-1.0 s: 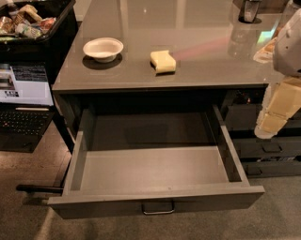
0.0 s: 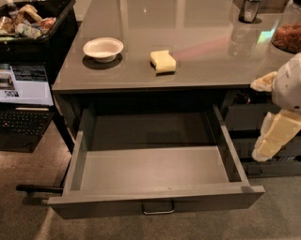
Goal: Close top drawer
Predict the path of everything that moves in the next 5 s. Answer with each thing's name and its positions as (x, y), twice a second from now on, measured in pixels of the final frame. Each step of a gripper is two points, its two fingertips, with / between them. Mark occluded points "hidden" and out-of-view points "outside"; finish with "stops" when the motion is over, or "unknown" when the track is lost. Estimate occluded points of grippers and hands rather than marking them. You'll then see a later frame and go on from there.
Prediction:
grey drawer with metal handle: (154, 158) (154, 158) (154, 158) (154, 158) (154, 158) (154, 155) (153, 146) (150, 129) (149, 118) (148, 116) (148, 116)
robot gripper: (252, 86)/(258, 158) (243, 117)/(247, 187) (234, 149)/(237, 215) (228, 153)/(228, 216) (223, 152)/(219, 210) (219, 149)/(213, 195) (214, 151)/(208, 176) (202, 142)/(200, 151) (197, 135)/(195, 137) (198, 134)/(197, 137) (193, 137)/(191, 141)

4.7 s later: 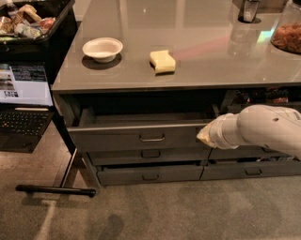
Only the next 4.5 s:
grey drawer with metal handle: (148, 116) (148, 116) (148, 116) (148, 115) (148, 112) (147, 109) (147, 108) stops
robot gripper: (199, 134)/(197, 137) (190, 139)/(189, 144) (185, 143)/(183, 149) (187, 140)/(186, 151) (190, 133)/(188, 156) (194, 125)/(189, 162) (196, 124)/(190, 165) (197, 125)/(190, 165) (198, 125)/(190, 165) (194, 122)/(188, 162)

